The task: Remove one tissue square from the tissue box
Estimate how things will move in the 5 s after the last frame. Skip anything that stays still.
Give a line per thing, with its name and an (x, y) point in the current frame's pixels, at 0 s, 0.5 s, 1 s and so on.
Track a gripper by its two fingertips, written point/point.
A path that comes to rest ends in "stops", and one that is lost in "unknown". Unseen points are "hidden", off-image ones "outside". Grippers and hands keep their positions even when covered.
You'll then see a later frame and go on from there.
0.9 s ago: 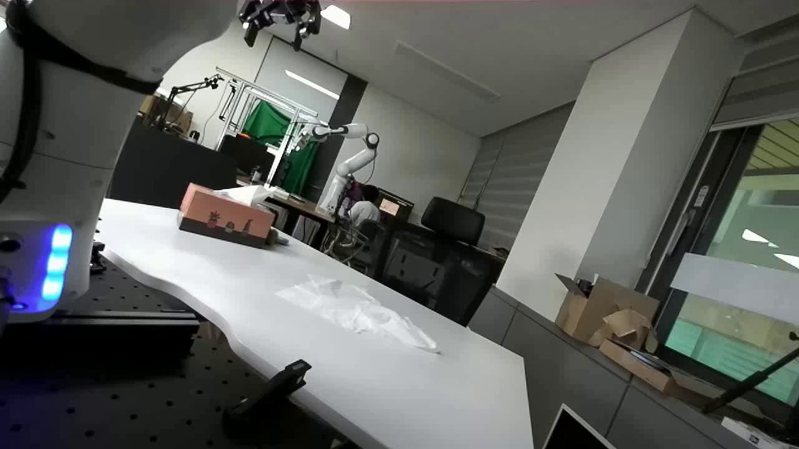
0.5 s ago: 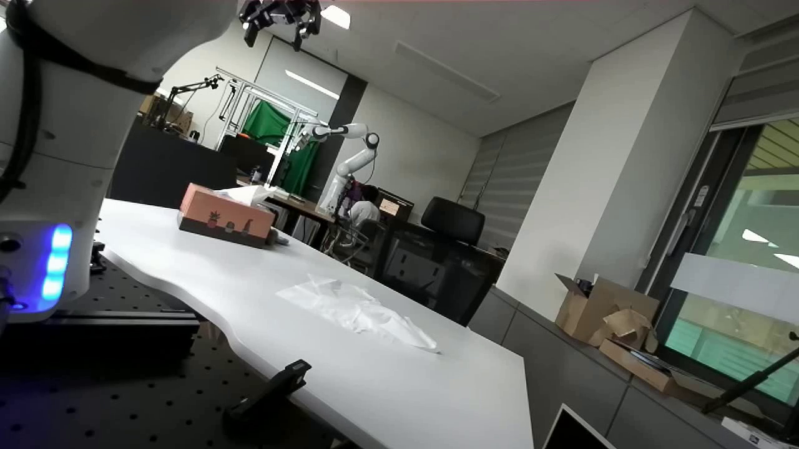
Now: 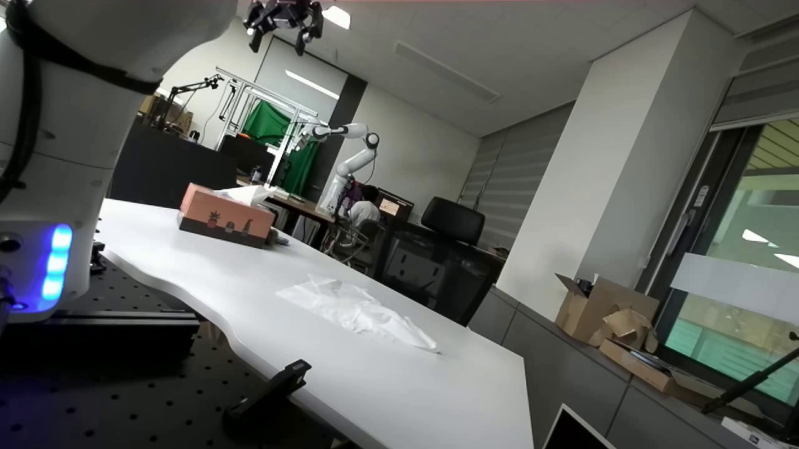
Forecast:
gripper: (298, 54)/(257, 51) (327, 114)/(297, 108) (310, 159)/(289, 144) (309, 161)/(288, 146) (308, 161)/(288, 146) (311, 162)/(291, 147) (320, 177)/(309, 159) (300, 188)/(294, 167) (271, 197)/(266, 175) (260, 194)/(257, 180) (263, 191)/(262, 189)

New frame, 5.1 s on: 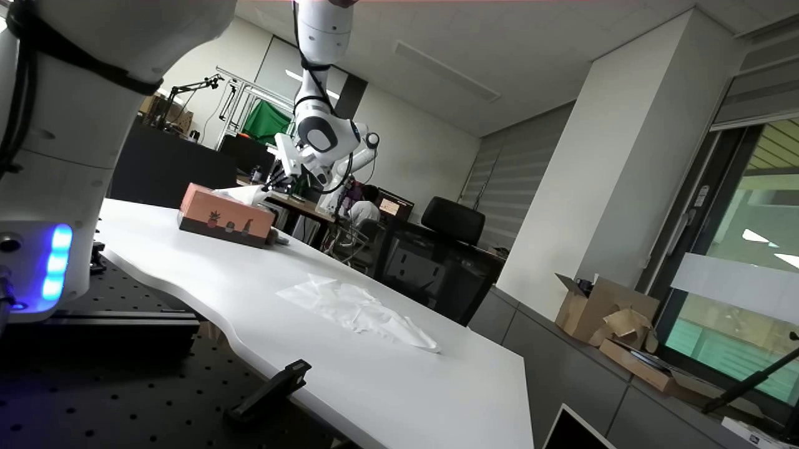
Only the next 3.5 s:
pink tissue box: (226, 217) (246, 226) (287, 246) stops
white tissue: (246, 196) (275, 199) (318, 207) (356, 226) (397, 263) (405, 283) (380, 291) (361, 297)
gripper: (265, 191)/(265, 190) (300, 186)/(300, 186) (347, 182)/(347, 182) (387, 209)/(386, 209) (417, 233)/(417, 233) (411, 234)/(411, 234) (384, 244)/(384, 244) (353, 255)/(341, 258)

